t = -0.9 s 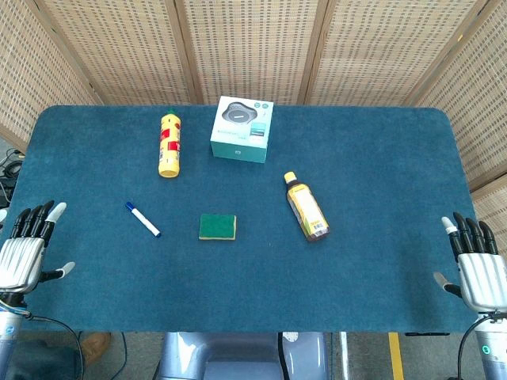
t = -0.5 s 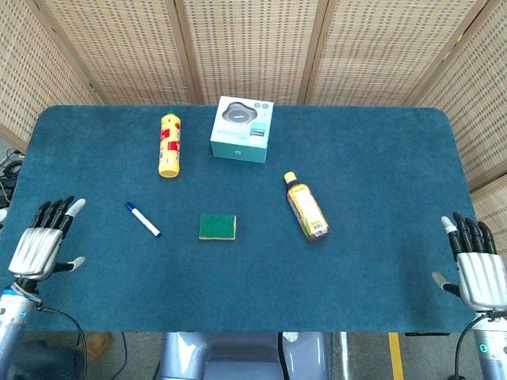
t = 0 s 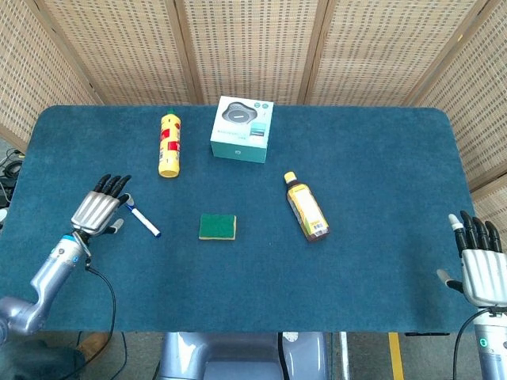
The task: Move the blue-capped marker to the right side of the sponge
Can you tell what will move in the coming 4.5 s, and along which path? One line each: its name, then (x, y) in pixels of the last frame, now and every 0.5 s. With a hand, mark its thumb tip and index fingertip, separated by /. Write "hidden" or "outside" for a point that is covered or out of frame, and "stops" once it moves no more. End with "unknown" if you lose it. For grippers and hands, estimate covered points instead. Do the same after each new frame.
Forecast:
blue-capped white marker: (143, 219) (143, 219) (143, 219) (145, 220) (176, 223) (227, 226) (261, 226) (257, 229) stops
left robot hand: (122, 221)/(132, 203) (138, 225)/(147, 211) (142, 225)/(147, 215) (145, 224)/(148, 216) (174, 225)/(181, 217) (225, 227)/(235, 219) (258, 226)/(269, 219) (254, 230)/(265, 223) (250, 230)/(271, 221) (242, 225)/(271, 207)
right robot hand: (439, 271)/(451, 215) (440, 269)/(452, 215) (441, 269)/(454, 215) (441, 269)/(455, 215) (443, 269)/(457, 214) (451, 267)/(469, 212) (467, 265)/(491, 211) (470, 265)/(495, 211) (470, 265)/(496, 211) (464, 266)/(488, 211)

